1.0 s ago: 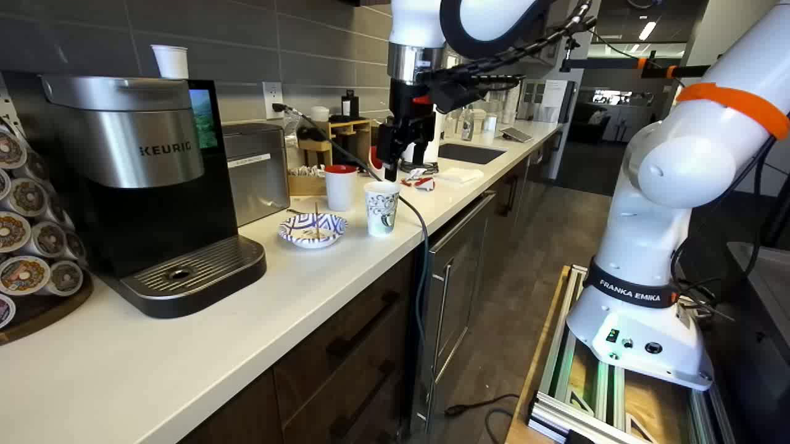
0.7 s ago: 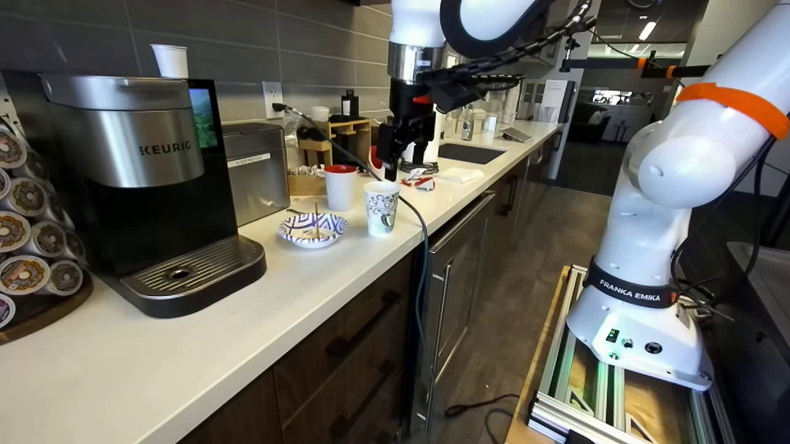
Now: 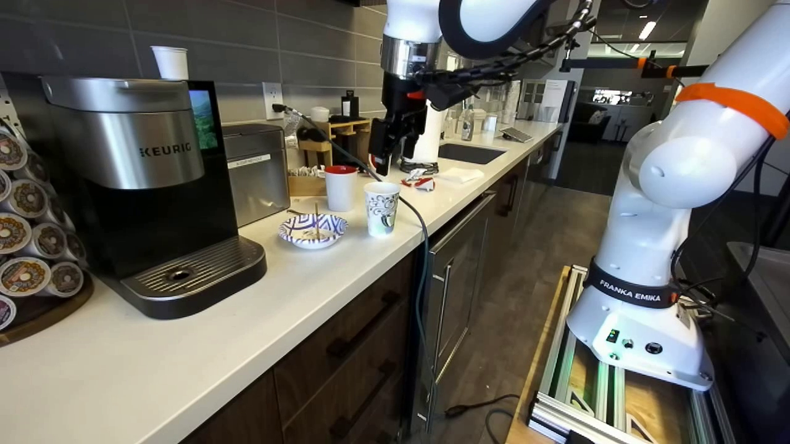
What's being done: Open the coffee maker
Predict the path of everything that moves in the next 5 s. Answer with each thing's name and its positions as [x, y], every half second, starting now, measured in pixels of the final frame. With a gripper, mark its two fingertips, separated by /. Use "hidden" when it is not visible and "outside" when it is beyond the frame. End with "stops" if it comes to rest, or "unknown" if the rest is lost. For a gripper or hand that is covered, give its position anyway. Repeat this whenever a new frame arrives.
gripper: [405, 157]/[382, 173] [352, 116]/[335, 140] [310, 105]/[307, 136] [285, 86]/[286, 123] [240, 69]/[258, 121] [204, 58]/[242, 122] [195, 51]/[235, 116] [178, 9]/[219, 81] outside/[183, 78] [125, 9]/[171, 87] [108, 7]/[152, 86]

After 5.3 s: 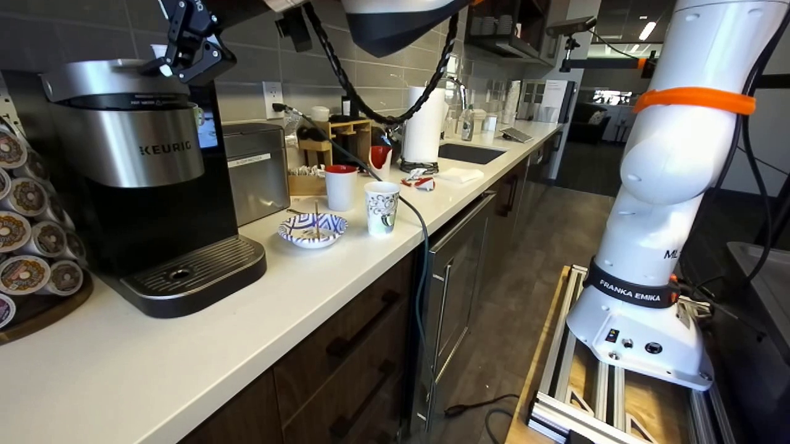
silver coffee maker lid: [115, 81] [115, 87] [116, 92] [116, 94] [116, 94] [116, 94] [116, 94] [116, 94] [116, 94] [113, 73] [93, 43]
gripper: outside/[141, 67] outside/[141, 4] outside/[138, 32] outside/[166, 66] outside/[179, 78] [159, 11]/[193, 90] outside/[181, 78] [146, 9]/[180, 88] [140, 9]/[174, 87] outside/[163, 55] outside

